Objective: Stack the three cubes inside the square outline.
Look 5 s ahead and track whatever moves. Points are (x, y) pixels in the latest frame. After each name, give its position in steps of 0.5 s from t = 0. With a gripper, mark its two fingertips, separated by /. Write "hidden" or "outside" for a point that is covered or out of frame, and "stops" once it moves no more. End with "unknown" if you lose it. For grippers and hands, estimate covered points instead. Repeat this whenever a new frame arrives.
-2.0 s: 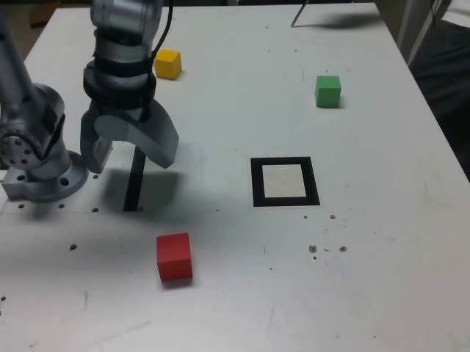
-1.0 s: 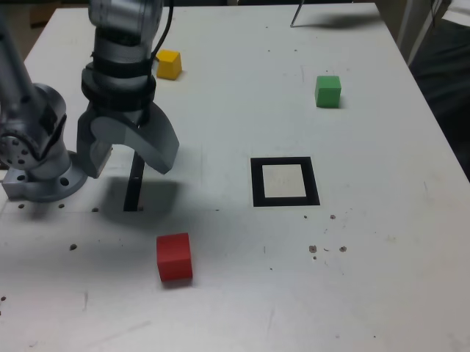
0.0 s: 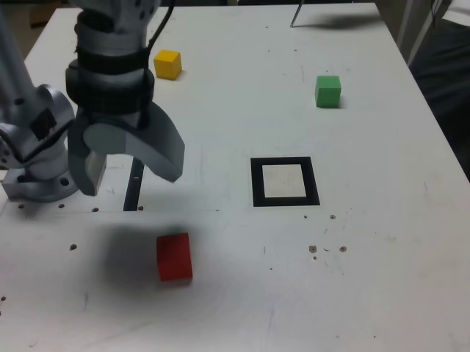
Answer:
red cube: (175, 257) (175, 257) (175, 257) (175, 257) (170, 256) (163, 253) (178, 226) (215, 180) (245, 159) (273, 156) (282, 162)
gripper: (175, 193)/(100, 182) (191, 222)/(113, 212) (203, 253)/(126, 243) (197, 269)/(129, 258) (172, 267)/(142, 263) (171, 264)/(146, 261) (185, 236)/(160, 234) (226, 188)/(203, 184) (253, 169)/(230, 165) (284, 167)/(263, 163) (288, 172)/(267, 168)

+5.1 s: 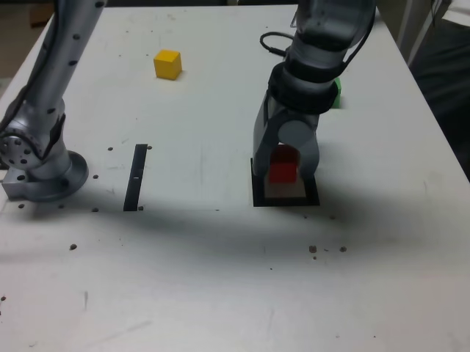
gripper: (289, 175)/(268, 171) (323, 185)/(263, 172) (315, 162)/(254, 151) (274, 124)/(214, 112) (235, 90)/(176, 78) (200, 62)/(145, 47) (185, 53)/(135, 36) (185, 68)/(141, 50) (175, 76)/(155, 69) (177, 76)/(160, 70) (183, 72)/(165, 66)

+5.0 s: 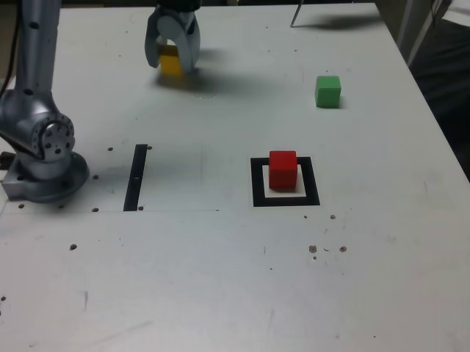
yellow cube: (172, 60) (191, 63) (207, 78) (226, 99) (251, 120) (267, 135) (278, 143) (284, 151) stops
gripper: (183, 72)/(165, 66) (205, 71)/(186, 65) (220, 96)/(199, 88) (236, 117)/(213, 110) (264, 138)/(240, 132) (282, 157)/(258, 150) (291, 164)/(266, 157) (330, 169)/(266, 152) (325, 144)/(261, 131) (339, 107)/(278, 97) (352, 93)/(296, 86)

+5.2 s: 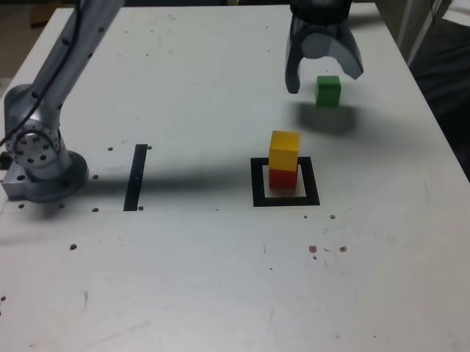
green cube: (328, 92) (328, 92) (328, 92) (322, 85) (316, 78) (303, 81) (289, 85) (286, 108) (284, 122) (287, 128) (288, 130)
gripper: (354, 92)/(300, 85) (357, 94)/(308, 88) (329, 101)/(309, 98) (327, 99)/(310, 97) (325, 88)/(308, 86) (313, 81)/(293, 78) (301, 98)/(280, 95) (298, 121)/(276, 116) (303, 136)/(275, 130) (335, 143)/(269, 130) (327, 119)/(257, 110)

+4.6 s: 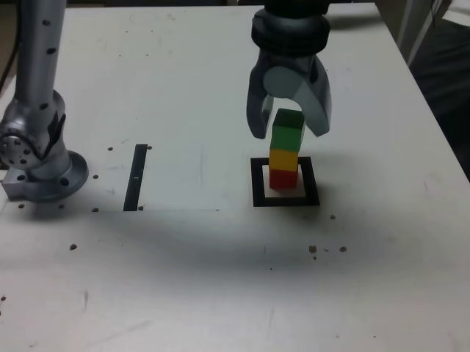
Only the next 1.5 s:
gripper: (335, 141)/(268, 129) (320, 114)/(249, 107) (253, 112)/(185, 105) (194, 142)/(128, 134)

